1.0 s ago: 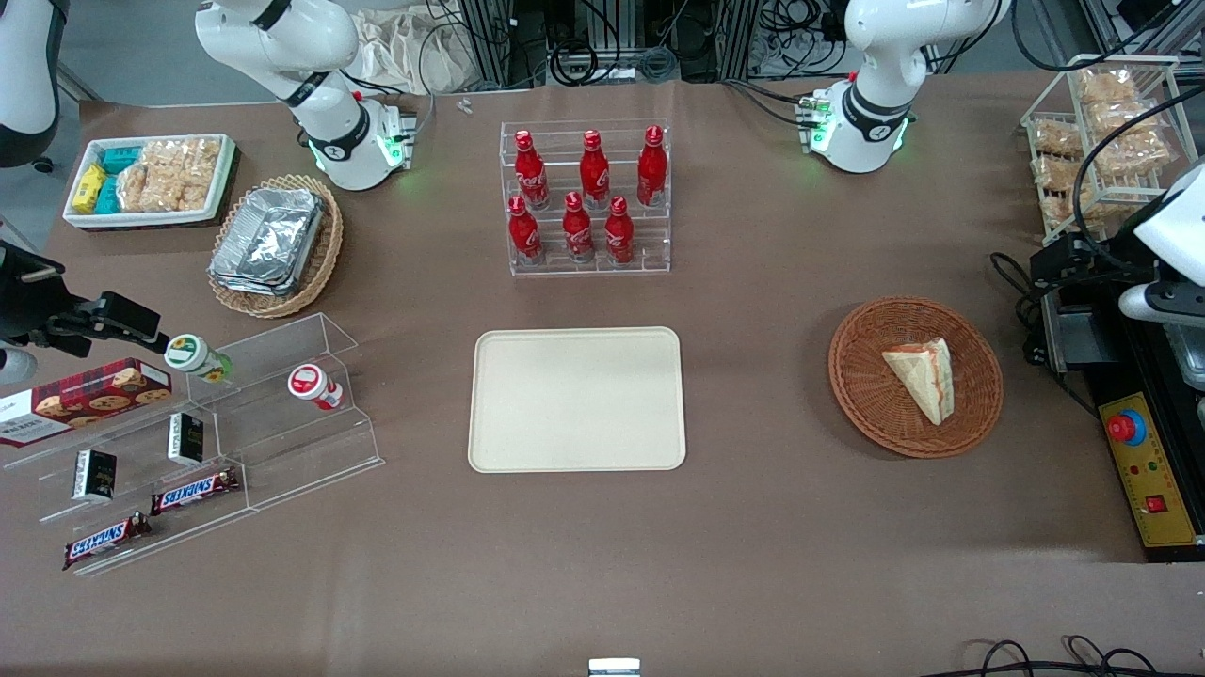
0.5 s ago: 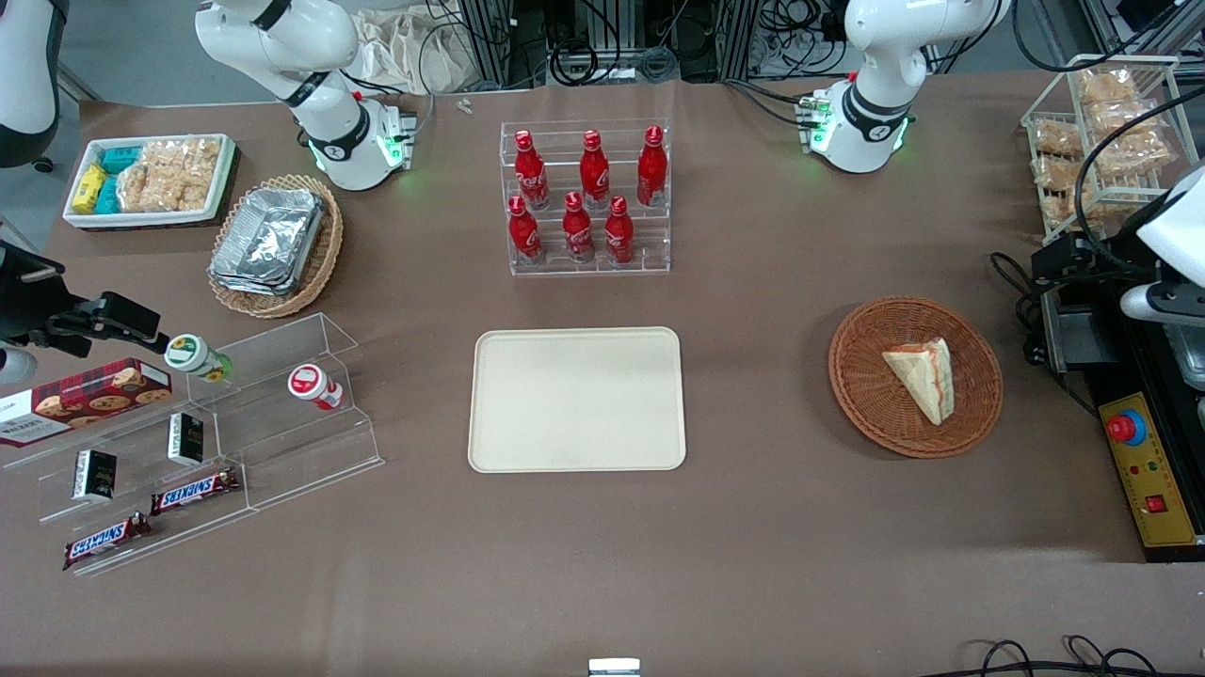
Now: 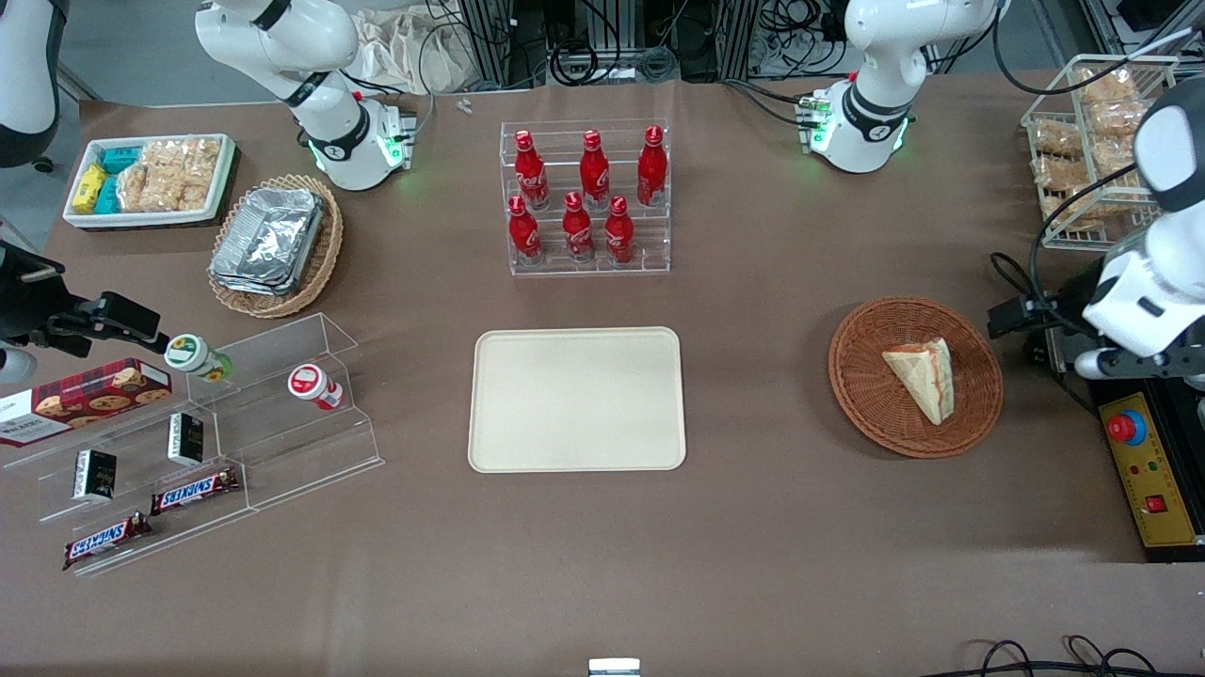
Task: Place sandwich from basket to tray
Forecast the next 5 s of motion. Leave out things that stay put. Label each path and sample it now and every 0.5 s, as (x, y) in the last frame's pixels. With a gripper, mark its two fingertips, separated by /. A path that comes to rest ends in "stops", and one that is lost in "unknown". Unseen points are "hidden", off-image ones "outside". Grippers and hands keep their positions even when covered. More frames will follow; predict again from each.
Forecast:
triangular sandwich: (923, 378) (923, 378) (923, 378) (923, 378) (924, 385) (940, 370) (843, 346) (687, 378) (660, 395) (655, 402) (655, 404)
gripper: (993, 332)/(1059, 330) (953, 364)/(997, 335) (926, 364)/(963, 333) (907, 379)/(942, 350) (914, 381)/(930, 366) (935, 360)/(943, 353) (840, 330)/(852, 325) (682, 348)/(694, 345) (648, 371)/(659, 370) (649, 383)/(662, 382) (635, 404)/(680, 400)

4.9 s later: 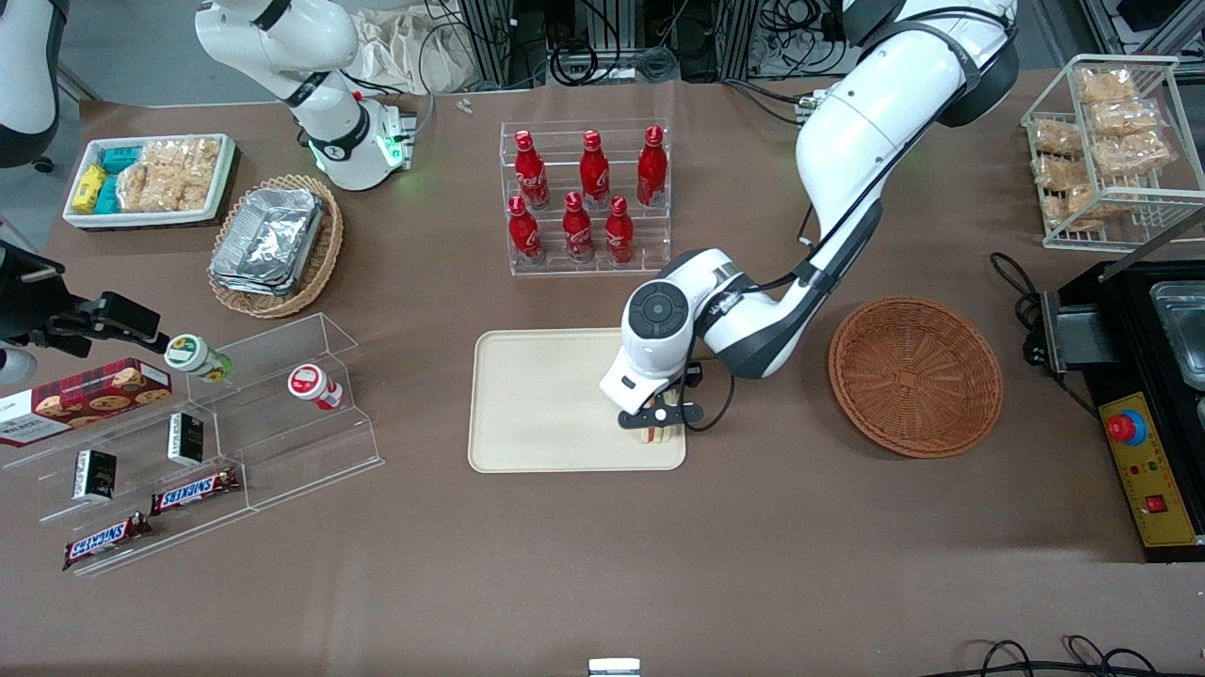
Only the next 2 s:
gripper: (639, 395)/(673, 392) (690, 432)/(747, 417) (830, 392)/(897, 378) (945, 362)/(1019, 360) (1009, 342)/(1086, 349)

